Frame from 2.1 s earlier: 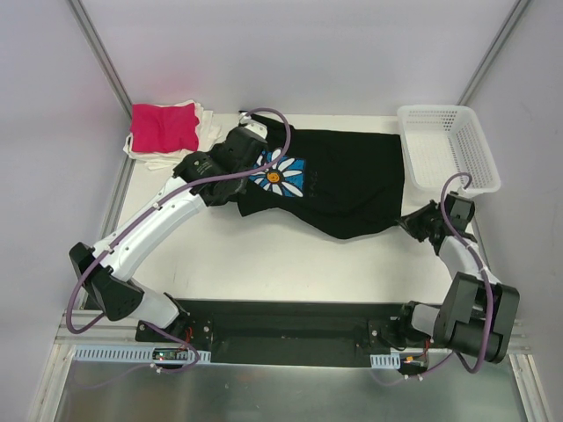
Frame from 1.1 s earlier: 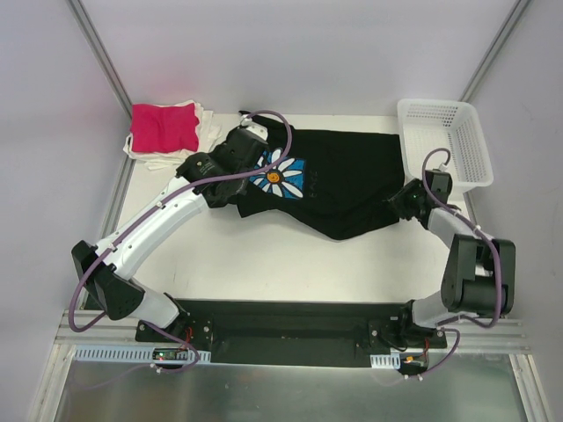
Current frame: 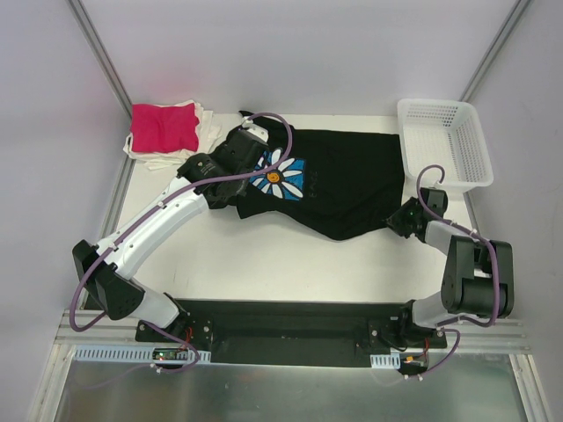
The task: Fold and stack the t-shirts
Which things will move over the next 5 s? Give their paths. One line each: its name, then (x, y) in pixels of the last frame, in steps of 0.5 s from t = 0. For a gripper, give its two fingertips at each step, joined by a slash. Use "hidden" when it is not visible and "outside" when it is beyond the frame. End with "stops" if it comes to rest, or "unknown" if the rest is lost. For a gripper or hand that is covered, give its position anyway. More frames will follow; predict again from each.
black t-shirt with daisy print: (318, 176) (318, 176) (318, 176) (318, 176) (316, 175) (314, 174) (312, 173) (309, 177) (307, 182) stops
robot's left gripper: (230, 179)/(231, 179) (230, 179)/(231, 179) (231, 180)/(232, 181) (231, 181)/(232, 181) (231, 181)/(232, 181) (232, 181)/(233, 182) (222, 185)/(223, 185) (202, 192)/(203, 192) (201, 207)/(202, 207) (208, 201)/(209, 201) (208, 186)/(209, 186)
robot's right gripper: (384, 219)/(386, 222) (383, 218)/(386, 221) (382, 217)/(384, 219) (381, 214)/(384, 217) (382, 216)/(382, 216) (393, 203)/(393, 203) (404, 211)/(404, 211) (405, 224)/(405, 224) (404, 228)/(404, 228) (404, 215)/(404, 215) (403, 208)/(403, 208)

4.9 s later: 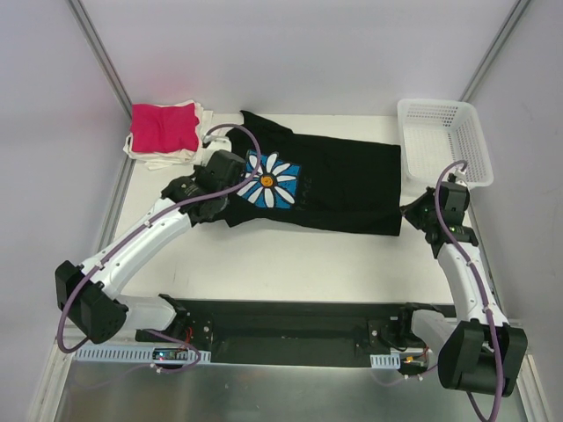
robot's left gripper: (208, 189)/(209, 189) (212, 178)/(212, 179) (216, 177)/(216, 177) (225, 171)/(226, 171) (221, 171)/(221, 171) (223, 167)/(224, 167) (231, 162)/(231, 163) (234, 165)/(235, 165) (235, 166)/(235, 166) (224, 163)/(250, 170) (227, 157)/(259, 164)
robot's right gripper: (403, 208)/(403, 208) (402, 207)/(402, 207) (400, 207)/(400, 207) (401, 210)/(401, 210) (401, 210)/(401, 210) (399, 207)/(399, 207) (399, 207)/(399, 207) (398, 206)/(398, 206) (398, 205)/(398, 205) (398, 200)/(403, 206) (397, 182)/(403, 187)

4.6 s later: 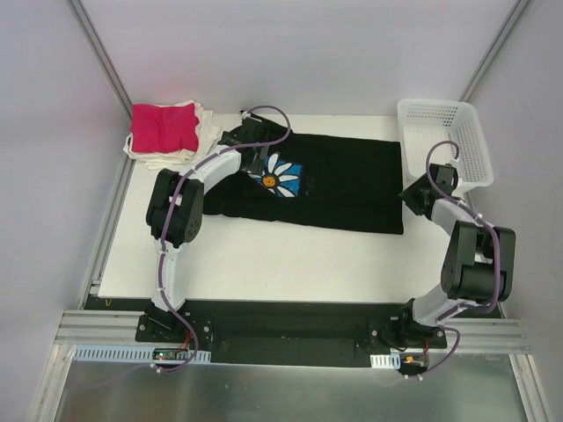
robot's left gripper: (225, 162)/(251, 169) (223, 166)/(256, 170) (218, 203)/(250, 201) (202, 193)/(235, 187) (192, 186)/(226, 179) (192, 186)/(226, 181) (193, 186)/(227, 181) stops
robot's right gripper: (402, 195)/(408, 202) (368, 179)/(374, 184) (287, 183)/(293, 185) (251, 191)/(262, 194) (239, 201)/(252, 204) (240, 198)/(251, 202) (254, 188)/(261, 191) (251, 185)/(259, 188) (249, 194)/(258, 198) (246, 192)/(254, 195) (243, 192)/(251, 195)

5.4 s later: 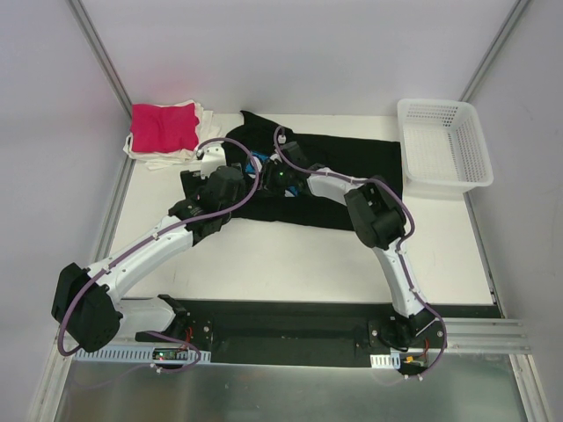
robot's right gripper: (251, 192)/(259, 195) (264, 186)/(271, 190) (258, 185)/(271, 190) (241, 195)/(253, 201) (247, 198)/(258, 204) (251, 180)/(261, 185) (252, 183)/(262, 189) (254, 189)/(263, 194) (255, 188)/(262, 193) (258, 189)/(259, 190) (260, 186)/(260, 186)

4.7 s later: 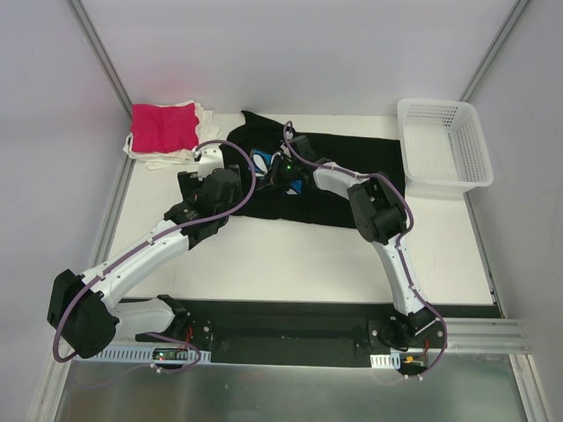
black t-shirt with daisy print: (307, 178) (307, 178) (307, 178) (307, 178) (307, 178) (307, 178) (307, 178) (310, 183) (310, 189) stops
robot's left gripper: (194, 188)/(228, 185) (194, 189)/(228, 185) (195, 189)/(229, 185) (196, 189)/(230, 186) (203, 188)/(236, 187) (226, 171)/(258, 174) (227, 167)/(259, 171) (235, 164)/(261, 184) (251, 171)/(265, 197) (262, 191)/(271, 216) (264, 210)/(271, 228)
robot's right gripper: (258, 189)/(259, 189) (261, 179)/(261, 179) (275, 181)/(281, 185) (268, 176)/(275, 181) (262, 194)/(271, 199) (295, 177)/(303, 182) (301, 176)/(307, 181) (313, 191)/(319, 197) (317, 198)/(323, 204) stops

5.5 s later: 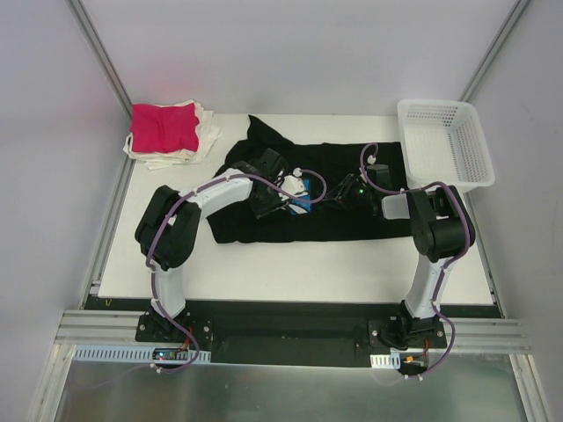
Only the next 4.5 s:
robot's left gripper: (260, 206)/(264, 215) (261, 212)/(261, 212) (272, 187)/(272, 188) (277, 188)/(277, 188) (282, 189)/(283, 190) (281, 170)/(291, 195) (246, 156)/(271, 182) (217, 234)/(250, 234) (210, 246)/(237, 231) (210, 238)/(237, 223)
robot's right gripper: (322, 198)/(325, 202) (322, 199)/(325, 202) (322, 198)/(324, 201) (322, 198)/(324, 201) (322, 198)/(324, 201) (323, 200)/(325, 203) (324, 196)/(327, 199) (323, 192)/(325, 195) (309, 187)/(310, 189) (250, 220)/(252, 222)

